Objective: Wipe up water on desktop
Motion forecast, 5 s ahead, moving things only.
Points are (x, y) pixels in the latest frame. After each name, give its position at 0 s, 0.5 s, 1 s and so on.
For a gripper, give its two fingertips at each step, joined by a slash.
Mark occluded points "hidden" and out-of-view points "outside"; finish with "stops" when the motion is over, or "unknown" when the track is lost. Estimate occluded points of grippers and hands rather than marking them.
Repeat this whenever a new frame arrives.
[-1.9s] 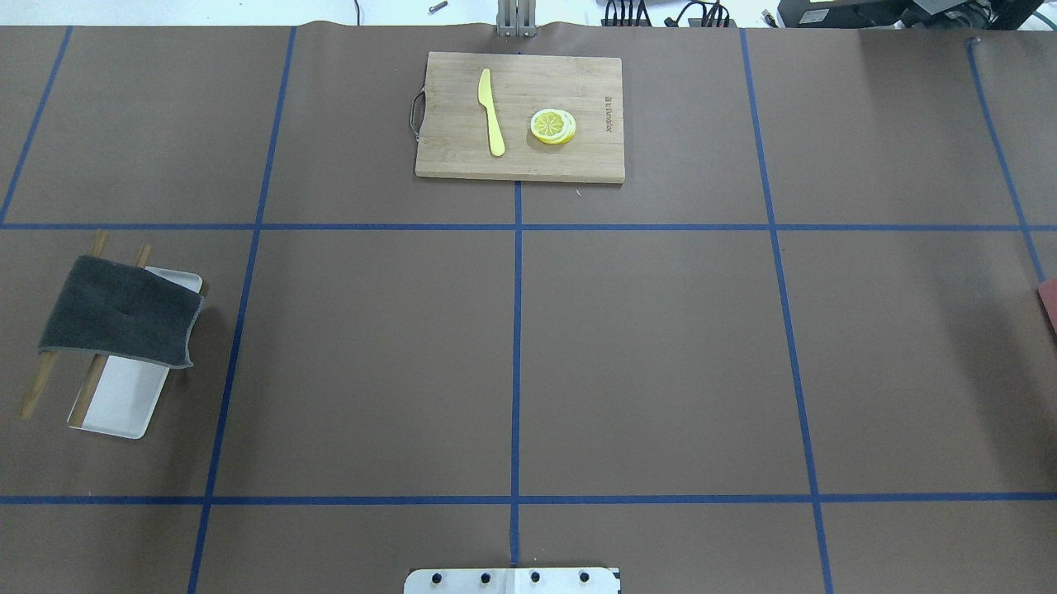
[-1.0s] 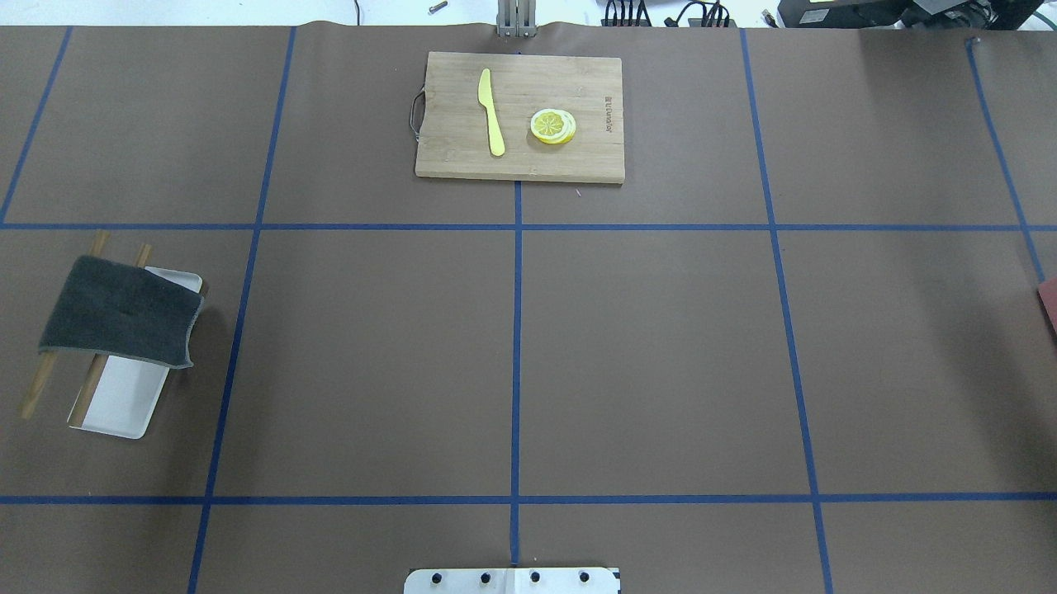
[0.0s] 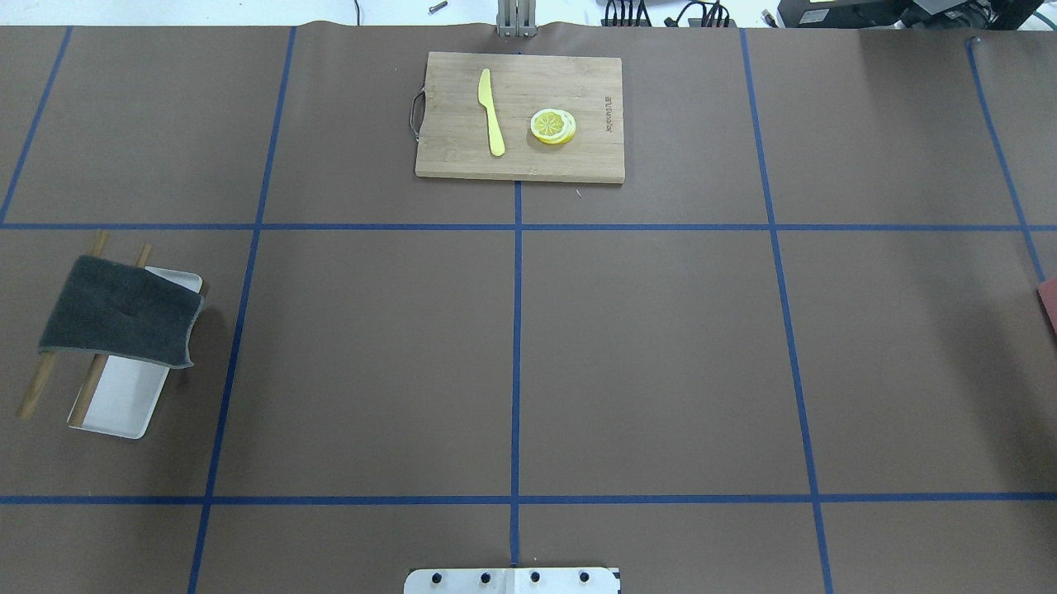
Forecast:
grey and pink cloth: (122, 312) (122, 312) (122, 312) (123, 312) (124, 312) (125, 312) (124, 310) (117, 297) (132, 255) (196, 190) (271, 153)
robot's left gripper: outside outside outside (12, 258)/(61, 266) (59, 276)/(93, 281) (76, 280)/(86, 282) (79, 279)/(83, 280) (76, 270)/(78, 271) (91, 230)/(92, 230) (152, 159)/(153, 158) (222, 104)/(223, 102)
robot's right gripper: outside outside outside outside outside outside outside outside outside (1000, 166)/(1052, 128) (809, 167)/(851, 119)

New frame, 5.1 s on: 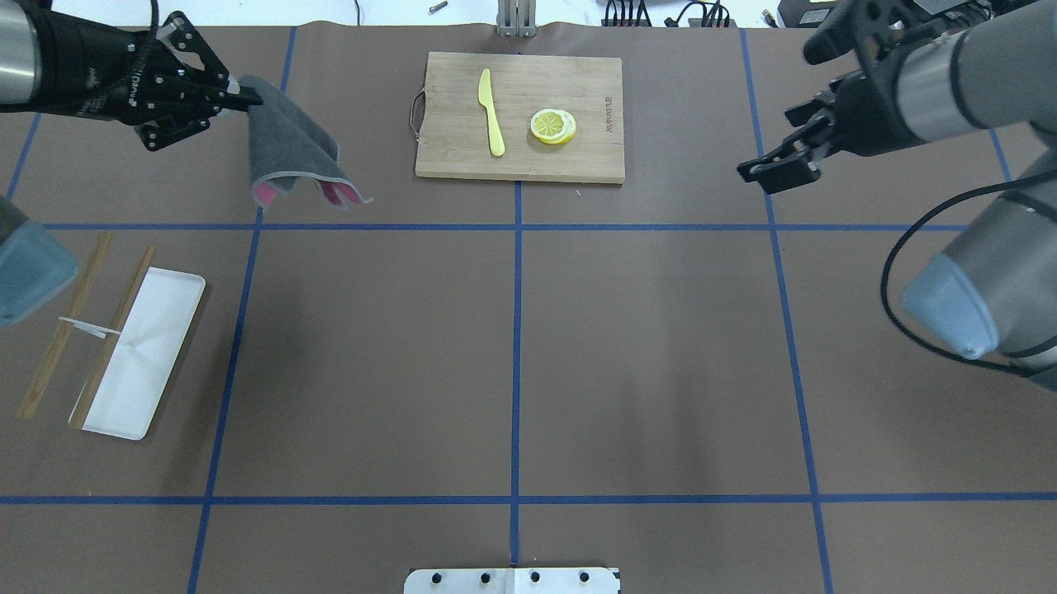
grey and pink cloth: (294, 148) (367, 152) (407, 152) (439, 167) (461, 188) (470, 202) (470, 208) (471, 213) (517, 191) (567, 172) (636, 170)
robot's left gripper: (249, 102)/(250, 100) (332, 106)/(333, 103) (366, 104)/(367, 101) (405, 115)/(406, 112) (442, 150)/(443, 147) (450, 161)/(451, 158) (449, 162)/(450, 160) (436, 173)/(441, 161) (347, 222)/(389, 172) (228, 241)/(281, 229) (77, 213)/(139, 222)
robot's right gripper: (753, 172)/(796, 121) (615, 204)/(661, 145) (546, 246)/(592, 184) (511, 276)/(558, 214) (509, 279)/(557, 218) (515, 266)/(545, 228) (536, 247)/(538, 245) (548, 216)/(549, 214) (574, 154)/(576, 153) (622, 111)/(624, 110) (676, 100)/(678, 99)

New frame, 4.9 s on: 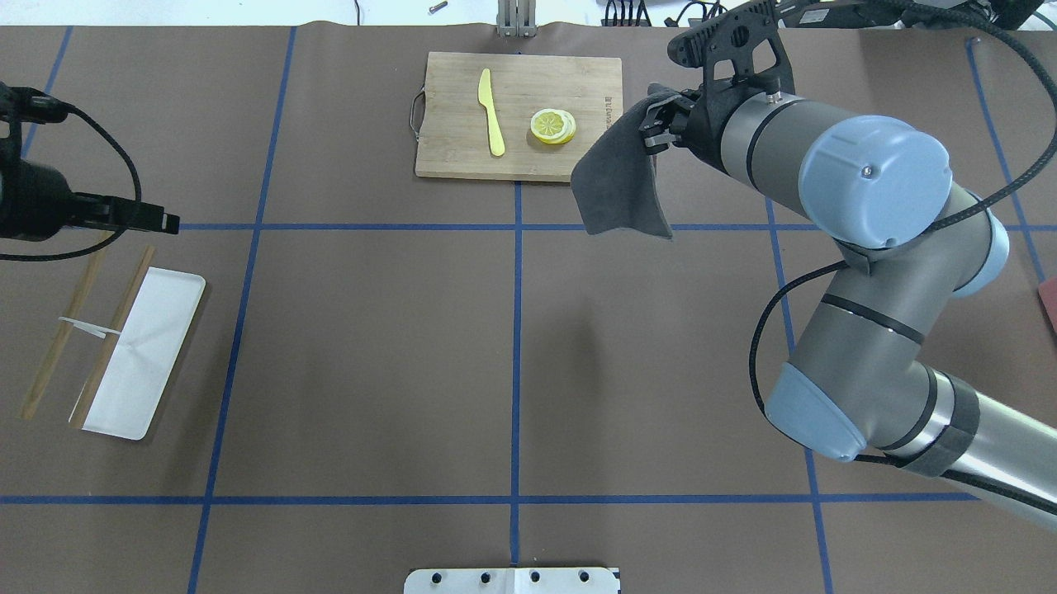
grey and pink cloth: (623, 172) (670, 166) (696, 157) (759, 179) (853, 229) (892, 261) (817, 262) (716, 287) (712, 310) (824, 344) (877, 353)
robot's left gripper: (125, 220)/(185, 225) outside/(36, 233) outside outside stops
robot's right gripper: (662, 101)/(664, 101) (709, 98)/(711, 97) (758, 103)/(760, 102) (840, 141)/(842, 140) (959, 233)/(961, 233) (975, 240)/(977, 240) (792, 245)/(794, 244) (671, 288)/(673, 287) (761, 332)/(763, 331) (921, 368)/(923, 368) (1038, 371)/(1040, 370)

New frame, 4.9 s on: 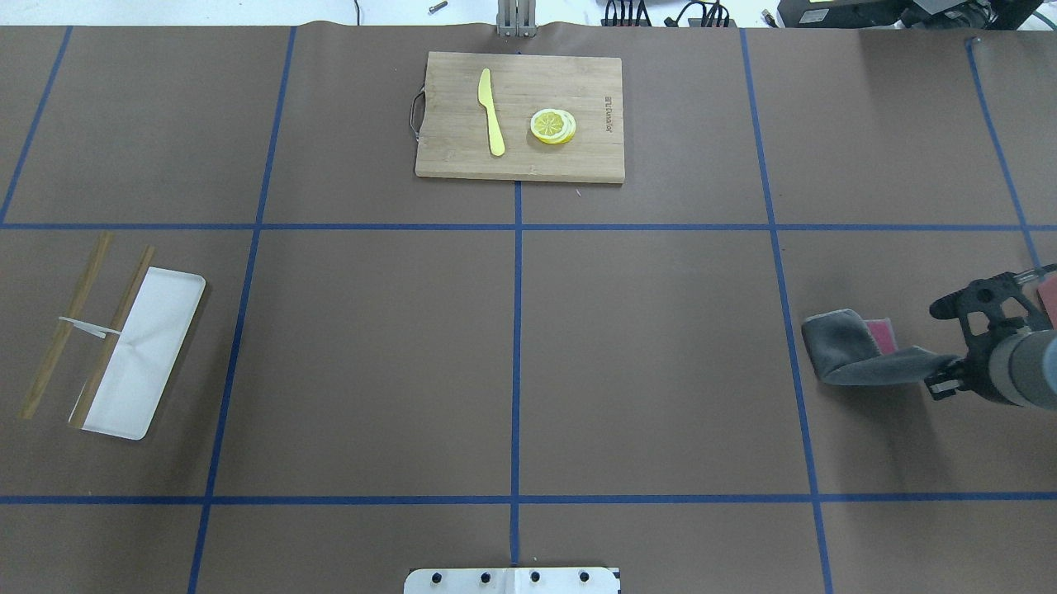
grey and pink cloth: (865, 350) (907, 360) (847, 371) (775, 383) (702, 394) (802, 407) (904, 405) (886, 395) (792, 370) (682, 341) (736, 292)
robot's right gripper: (1024, 374)/(1026, 374) (974, 348)/(976, 348) (780, 356)/(782, 356) (656, 386)/(658, 386) (734, 405)/(736, 405) (895, 414)/(896, 413) (1026, 400)/(1028, 399) (955, 373)/(957, 373) (751, 381)/(753, 380) (657, 356)/(659, 356) (746, 249)/(748, 248)

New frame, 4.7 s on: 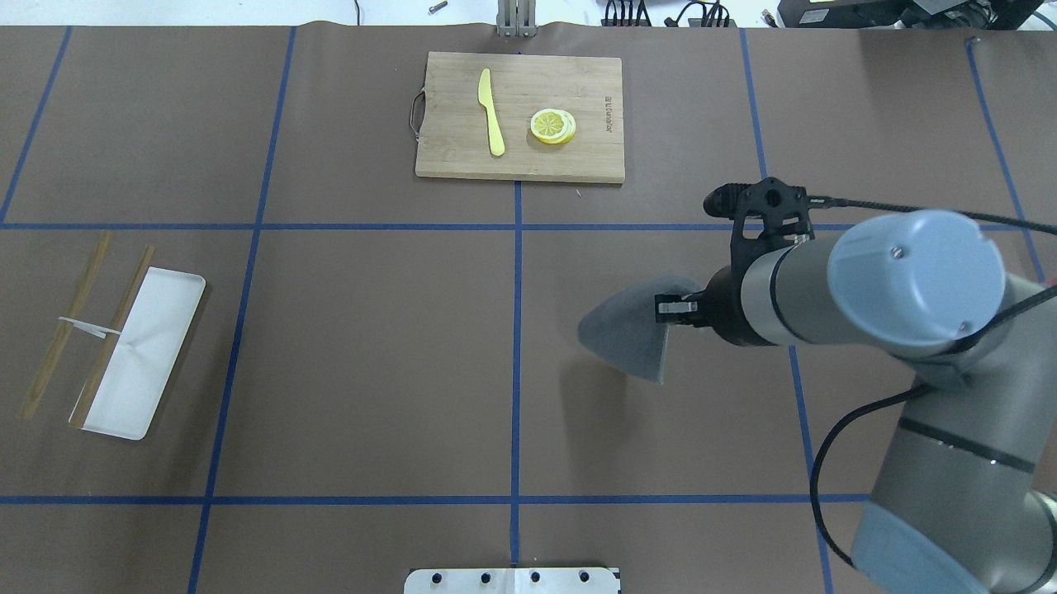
grey and pink cloth: (633, 328) (819, 263) (996, 201) hidden hidden hidden hidden hidden hidden hidden hidden
robot's right gripper: (678, 317)/(680, 317) (831, 198)/(833, 198) outside outside outside outside outside outside outside outside outside

